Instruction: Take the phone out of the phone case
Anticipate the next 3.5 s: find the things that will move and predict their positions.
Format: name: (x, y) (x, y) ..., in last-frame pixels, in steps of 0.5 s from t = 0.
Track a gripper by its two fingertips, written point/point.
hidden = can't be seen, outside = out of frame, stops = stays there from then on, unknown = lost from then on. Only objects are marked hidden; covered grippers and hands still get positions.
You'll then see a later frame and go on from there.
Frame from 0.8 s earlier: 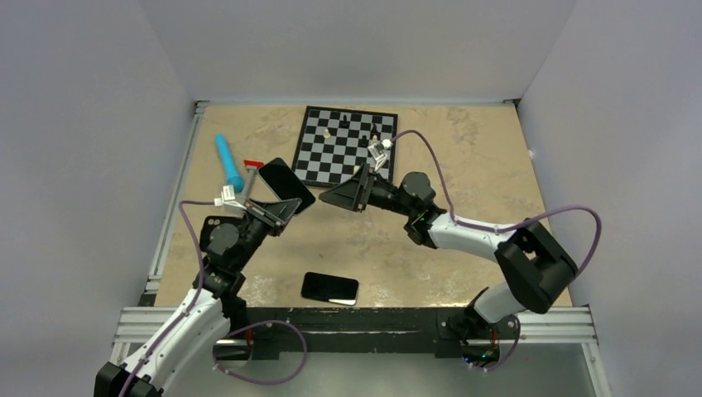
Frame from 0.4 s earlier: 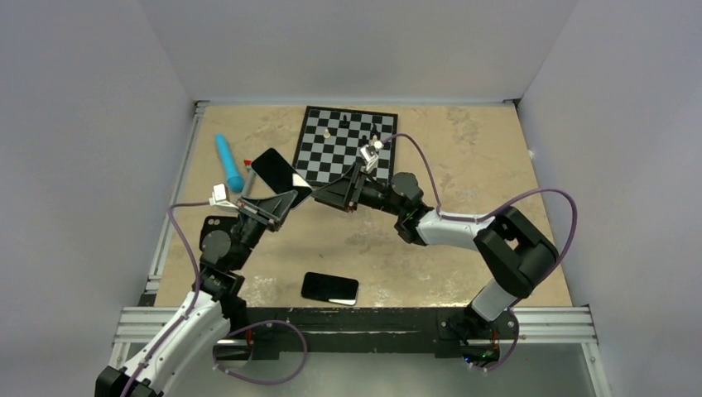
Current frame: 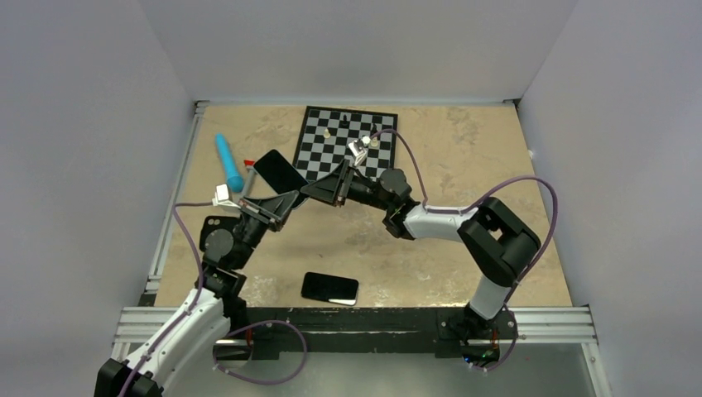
black smartphone: (282, 178) (300, 182) (342, 240) (338, 255) (335, 259) stops
robot's left gripper: (296, 191)/(296, 191) (293, 209)/(295, 194) (254, 220)/(276, 208) (252, 222)/(275, 211) stops
robot's right gripper: (301, 189)/(302, 191) (319, 192)/(320, 192) (359, 239)/(359, 239) (357, 254)/(357, 254) (351, 256)/(351, 256) (348, 258)/(352, 252) (355, 235)/(368, 224) (404, 194)/(430, 195)

